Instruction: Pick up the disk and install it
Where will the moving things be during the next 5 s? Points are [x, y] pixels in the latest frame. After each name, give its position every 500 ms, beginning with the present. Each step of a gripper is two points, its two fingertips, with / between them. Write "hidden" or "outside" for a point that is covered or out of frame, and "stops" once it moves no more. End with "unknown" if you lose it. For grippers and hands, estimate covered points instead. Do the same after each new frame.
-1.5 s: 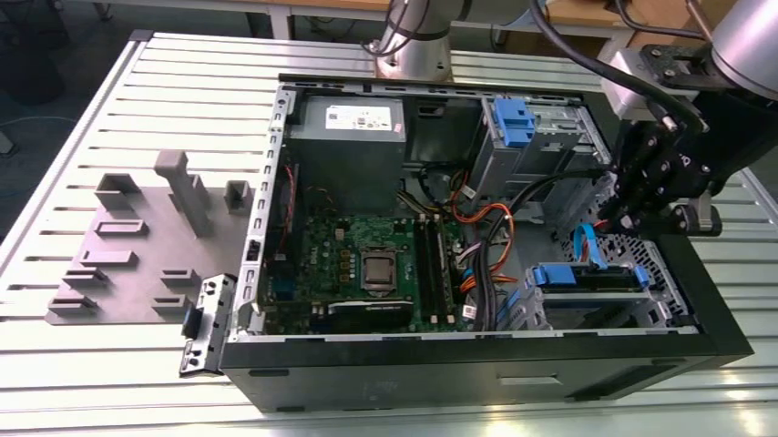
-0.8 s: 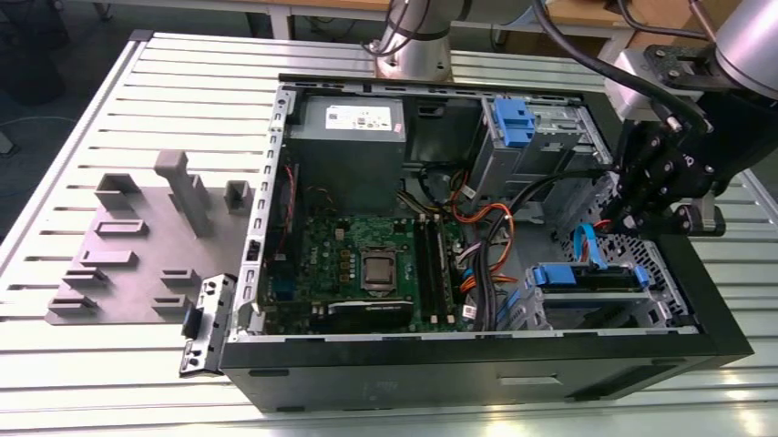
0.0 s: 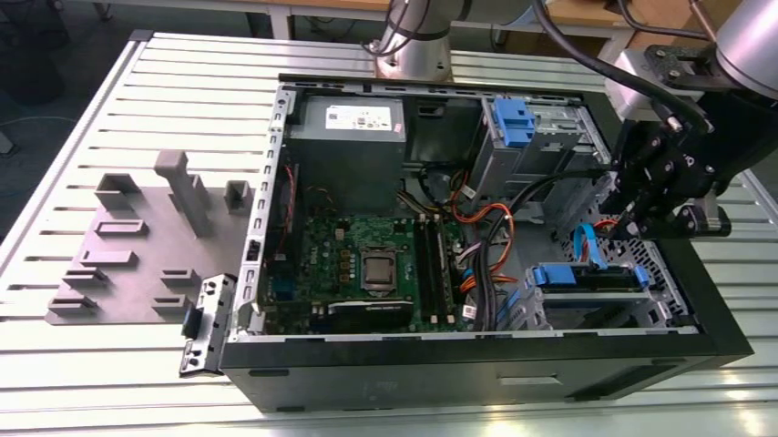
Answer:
gripper: [613, 212]/[622, 235] [614, 212]/[624, 235] [619, 213]/[629, 236] [626, 214]/[636, 237] [633, 216]/[643, 239] [635, 219]/[645, 242] [635, 220]/[645, 242] [635, 220]/[645, 242] [636, 224]/[643, 238] stops

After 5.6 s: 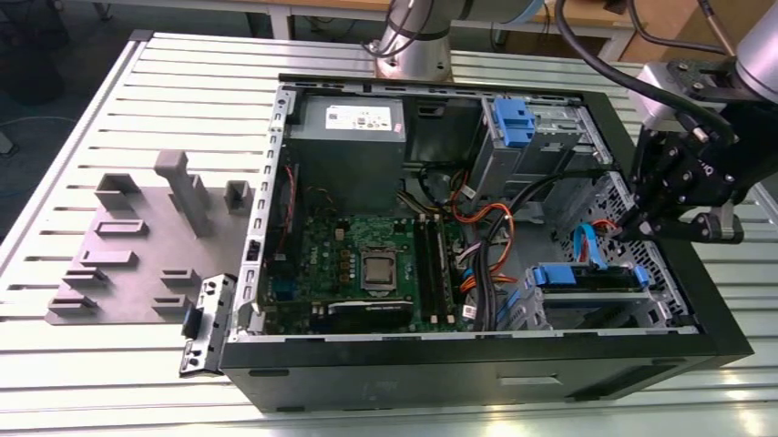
gripper: [631, 229]/[634, 234] [631, 232]/[634, 238] [633, 239]/[636, 246] [634, 245]/[637, 251] [637, 252]/[640, 258] [639, 256]/[642, 263] stops

